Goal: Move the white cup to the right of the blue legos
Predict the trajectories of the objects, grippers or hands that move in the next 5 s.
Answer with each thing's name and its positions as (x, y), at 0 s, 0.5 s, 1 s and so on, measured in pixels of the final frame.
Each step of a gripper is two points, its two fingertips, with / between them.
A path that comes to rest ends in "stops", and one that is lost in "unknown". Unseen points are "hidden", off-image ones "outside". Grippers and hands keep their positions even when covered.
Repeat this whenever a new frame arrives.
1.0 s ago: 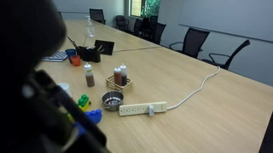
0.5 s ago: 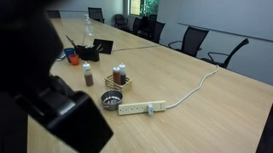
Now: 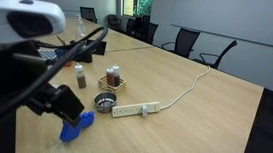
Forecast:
robot gripper: (78, 121)/(21, 119) (78, 117)/(28, 115) (75, 111)/(41, 110) (75, 109)/(44, 111) (72, 107)/(42, 111) (61, 97)/(34, 102) (58, 88)/(33, 93) (59, 86)/(36, 92) (58, 92)/(37, 99) (59, 98)/(39, 104) (58, 98)/(45, 103)

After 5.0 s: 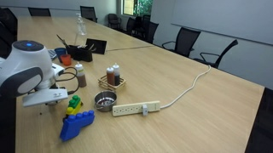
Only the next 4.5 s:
white cup: (52, 94) (53, 94) (60, 89) (85, 73) (120, 85) (125, 119) (118, 125) (119, 128) (118, 129) (118, 130)
robot gripper: (58, 98)/(45, 103) (57, 99)/(50, 101) (64, 92)/(57, 95) (88, 75)/(81, 78) (119, 89)/(111, 93) (122, 132)/(115, 134) (117, 134)/(110, 137) (120, 135)/(111, 138) (122, 136)/(109, 138) (125, 138)/(107, 139)

